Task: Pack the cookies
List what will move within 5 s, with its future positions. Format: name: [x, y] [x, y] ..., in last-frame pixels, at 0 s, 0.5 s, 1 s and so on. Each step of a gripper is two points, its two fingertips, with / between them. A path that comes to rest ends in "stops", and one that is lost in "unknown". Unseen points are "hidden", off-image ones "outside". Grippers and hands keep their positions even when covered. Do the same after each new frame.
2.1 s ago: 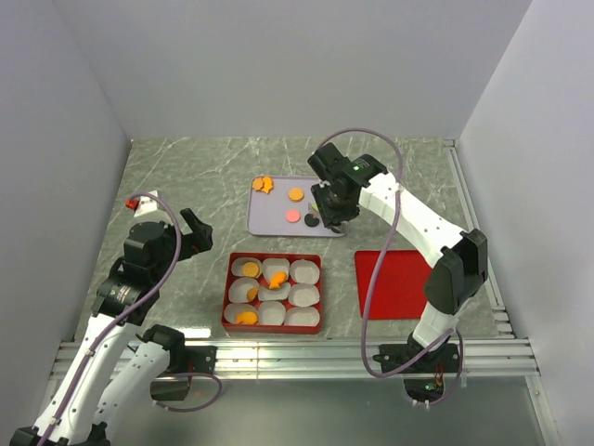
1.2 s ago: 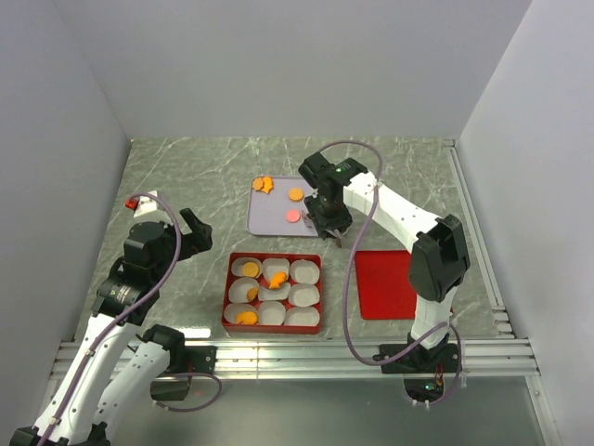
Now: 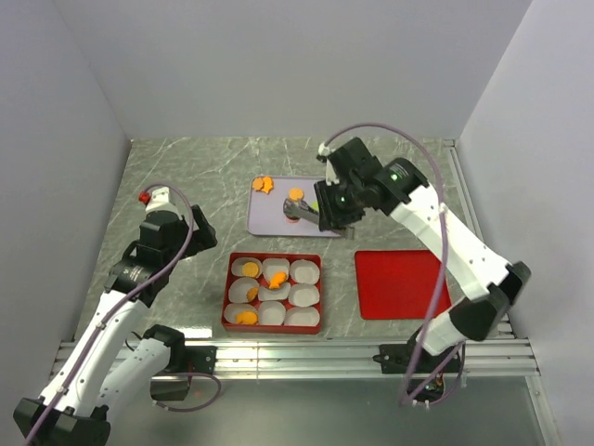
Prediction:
metal tongs: [318, 217] [309, 272] [302, 291] [297, 293] [295, 283] [297, 269] [297, 273] [298, 286] [301, 284] [300, 282] [302, 263]
black round cookie: [293, 208] [277, 272] [270, 294] [267, 296] [268, 284] [270, 270] [269, 275] [270, 288] stops
orange fish-shaped cookie: [278, 280] [278, 280] [278, 280] [278, 279] [277, 273] [277, 267] [277, 270] stops
robot's right gripper: [321, 228]/[331, 225] [314, 290]/[322, 284] [307, 299]/[315, 292] [303, 299]/[311, 292] [300, 292]/[308, 285] [302, 276]/[311, 270] [302, 280]/[310, 274] [305, 295]/[313, 288] [306, 292]/[315, 286] [304, 291]/[315, 283] [302, 290]/[314, 281]

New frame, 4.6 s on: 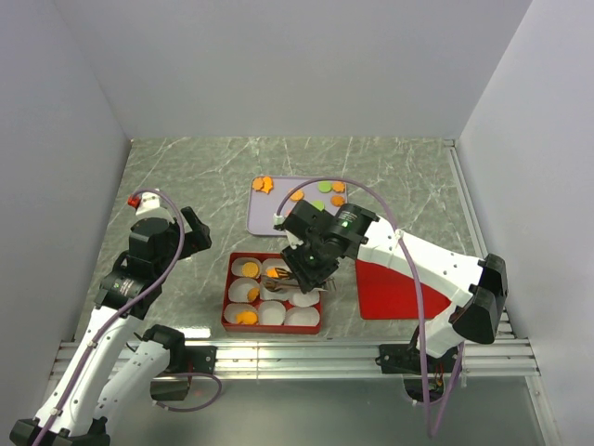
metal tongs: [300, 282] [302, 257] [305, 232] [307, 225] [305, 225] [302, 224] [302, 224] [298, 221] [305, 254] [308, 299] [305, 307]
pink round cookie: hidden hidden [292, 216] [292, 216] [292, 216] [292, 215] [291, 215] [281, 213] [275, 246] [274, 295] [272, 304]
robot's right gripper: [304, 291]/[315, 282] [301, 289]/[313, 280] [301, 243]/[315, 237] [311, 234]/[324, 229] [308, 237]/[321, 232] [302, 233]/[316, 228] [303, 233]/[313, 229] [299, 223]/[309, 220] [310, 266]/[319, 262] [316, 310]/[324, 304] [311, 315]/[320, 310]

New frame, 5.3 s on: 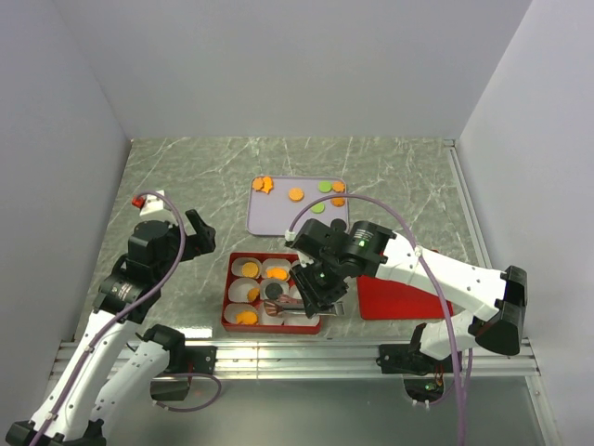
metal tongs: [303, 307] [303, 307] [287, 286] [302, 224] [309, 223] [304, 208] [304, 208] [304, 208] [308, 210] [316, 213] [323, 231]
orange round cookie: [296, 194] [296, 194] [296, 194] [296, 194] [296, 194] [296, 194] [296, 194] hidden [296, 195] [300, 197] [301, 214]
robot's right gripper: [309, 315]/[320, 308] [307, 316]/[320, 308] [294, 298]/[307, 290] [301, 236]/[314, 233] [309, 232]/[322, 229] [303, 217]/[315, 214] [304, 220]/[316, 217] [304, 220]/[314, 218] [307, 218]/[317, 216] [315, 222]/[325, 220] [330, 241]/[341, 239]

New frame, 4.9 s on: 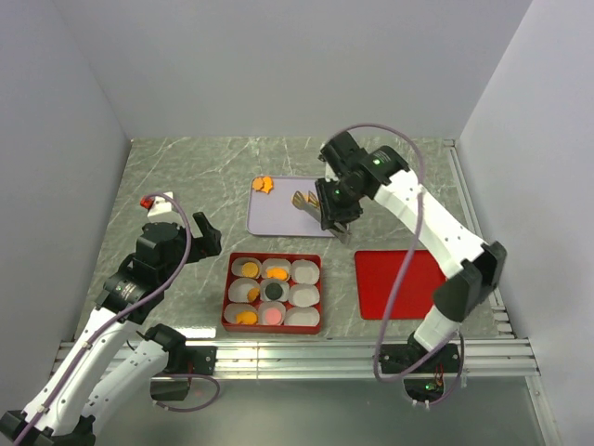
metal tongs: [321, 216] [329, 270] [337, 280] [337, 279] [335, 275] [322, 255] [324, 227] [326, 218] stops
orange round cookie: [303, 199] [297, 252] [306, 262] [307, 263] [303, 271] stops
robot's right gripper: [324, 228]/[335, 226] [336, 280]/[346, 276] [342, 291]/[352, 286] [342, 290]/[353, 285] [340, 289]/[352, 283] [325, 262]/[337, 257] [324, 234]/[337, 231] [330, 225]/[342, 222] [324, 227]/[336, 225] [321, 225]/[333, 222] [322, 222]/[336, 219]

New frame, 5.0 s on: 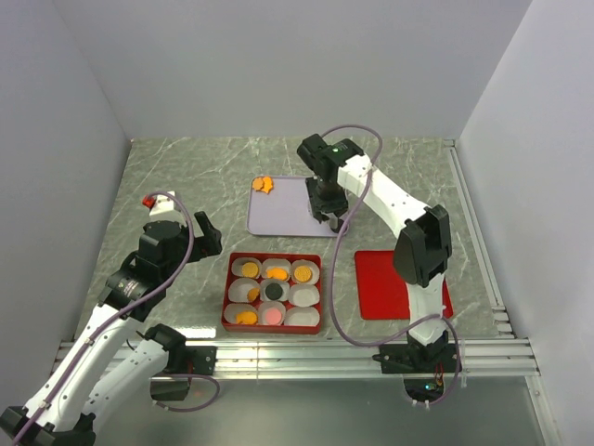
metal tongs: [325, 215] [325, 213] [324, 213] [323, 213] [328, 222] [332, 232] [338, 279] [340, 294] stops
green round cookie: hidden hidden hidden hidden hidden [306, 218] [302, 265] [305, 281] [305, 282] [305, 287] [304, 296]
robot's right gripper: [322, 221]/[335, 219] [323, 218]/[336, 215] [322, 218]/[334, 215] [322, 218]/[332, 216] [322, 210]/[332, 209] [333, 236]/[343, 235] [344, 291]/[353, 288] [346, 306]/[355, 302] [345, 305]/[354, 300] [348, 308]/[356, 303] [346, 310]/[357, 303]

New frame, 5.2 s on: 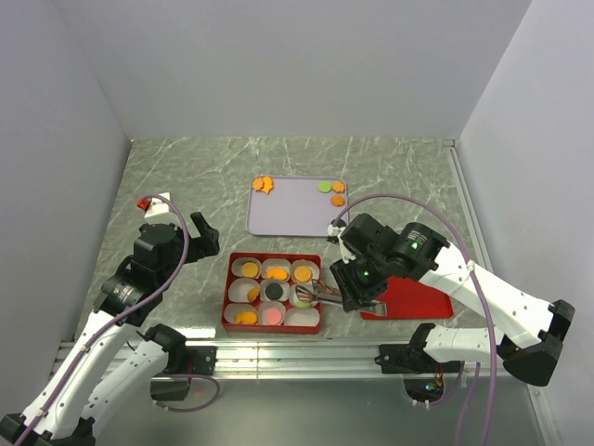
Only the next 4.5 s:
metal tongs: [341, 298] [337, 283] [343, 251] [349, 232] [348, 226] [346, 227] [346, 228] [343, 228] [336, 228] [331, 229]
black round cookie: [339, 226] [339, 226] [339, 226] [339, 226] [339, 226] [339, 226] [338, 225] [334, 223] [317, 222] [305, 222]
robot's right gripper: [346, 309]/[358, 302] [341, 293]/[354, 286] [343, 257]/[358, 254] [351, 239]/[365, 237] [347, 233]/[362, 230] [346, 235]/[360, 232] [344, 236]/[358, 233] [343, 235]/[355, 232] [332, 221]/[343, 219] [334, 264]/[344, 262]

